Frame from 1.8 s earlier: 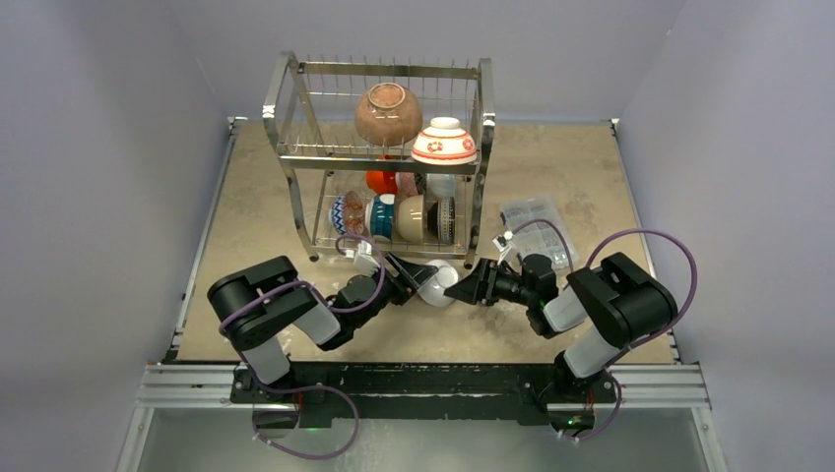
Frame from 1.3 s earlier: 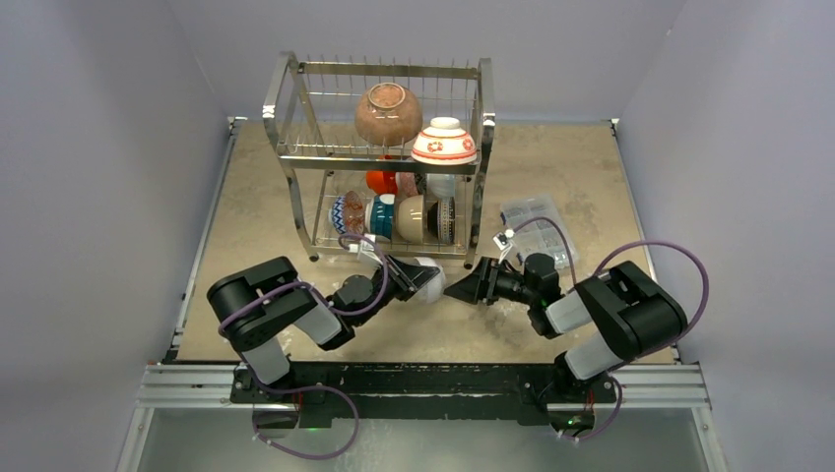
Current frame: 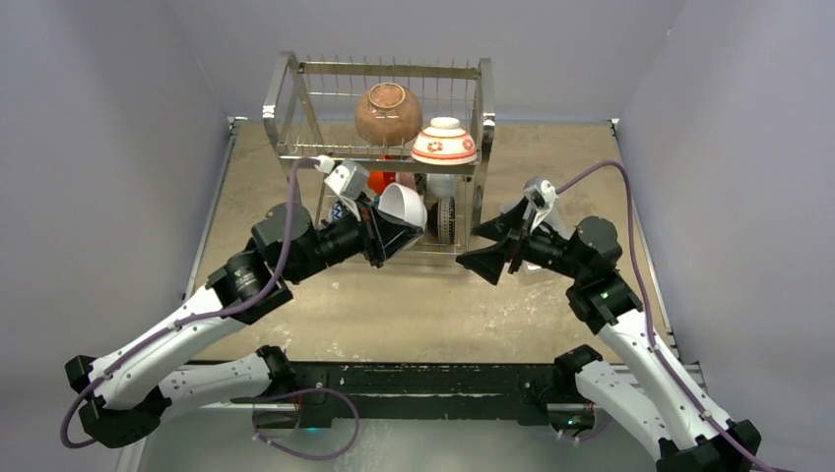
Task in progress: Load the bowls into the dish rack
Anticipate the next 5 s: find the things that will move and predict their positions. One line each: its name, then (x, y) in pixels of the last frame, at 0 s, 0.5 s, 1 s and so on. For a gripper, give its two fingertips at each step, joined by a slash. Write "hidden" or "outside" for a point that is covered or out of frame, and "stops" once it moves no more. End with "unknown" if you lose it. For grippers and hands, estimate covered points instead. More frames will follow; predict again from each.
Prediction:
white bowl: (401, 213) (378, 133) (353, 67) (331, 72) (329, 100) (324, 107) (319, 114) (323, 119) (334, 123) (336, 129) (333, 133)
robot's left gripper: (420, 226)/(422, 227) (416, 159)/(417, 160) (364, 58)/(366, 58) (349, 60)/(350, 59) (335, 89)/(335, 88) (333, 99)/(334, 98) (328, 100)/(329, 99) (353, 96)/(354, 94) (356, 110)/(357, 109) (344, 133)/(347, 128) (339, 166)/(349, 150)

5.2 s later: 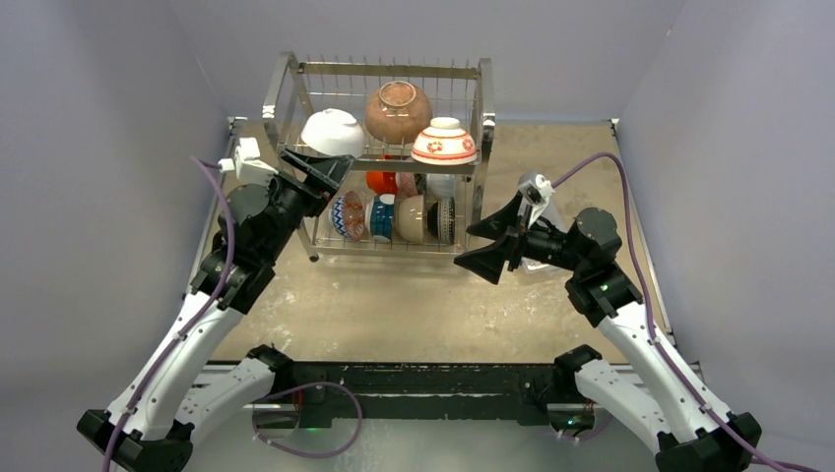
robot's left gripper: (337, 175)/(351, 157) (296, 146)/(320, 136) (293, 82)/(330, 77) (328, 102)/(363, 103) (311, 114)/(344, 115) (286, 107)/(337, 106) (261, 171)/(308, 166) (290, 252)/(330, 241) (270, 257)/(306, 238) (244, 263)/(272, 233) (231, 280)/(255, 248)
robot's right gripper: (455, 257)/(467, 228) (455, 257)/(467, 229) (455, 257)/(467, 229) (457, 258)/(468, 230) (457, 259)/(468, 230) (457, 257)/(469, 230) (457, 256)/(473, 232) (468, 249)/(495, 241) (492, 242)/(522, 244) (531, 228)/(560, 239) (551, 213)/(582, 228)

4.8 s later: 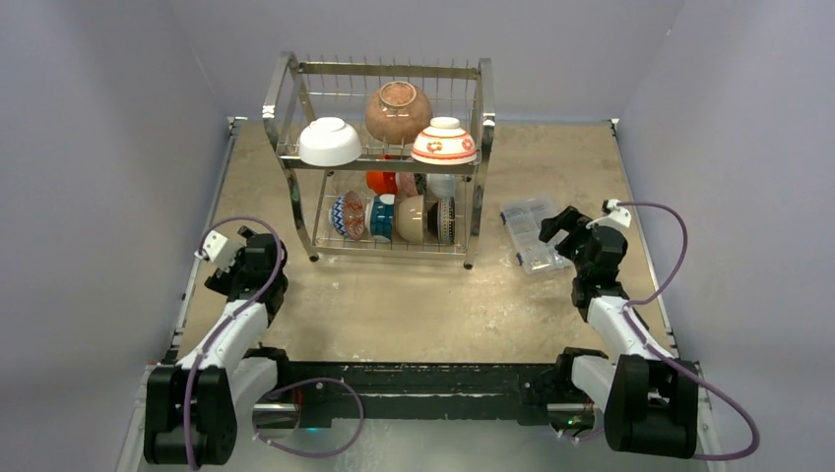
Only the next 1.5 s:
robot's left gripper: (230, 279)/(253, 245) (238, 256)/(269, 232) (249, 234)/(286, 221) (262, 219)/(300, 213)
robot's right gripper: (545, 220)/(575, 235) (558, 212)/(592, 223) (553, 203)/(590, 209) (544, 213)/(579, 216)

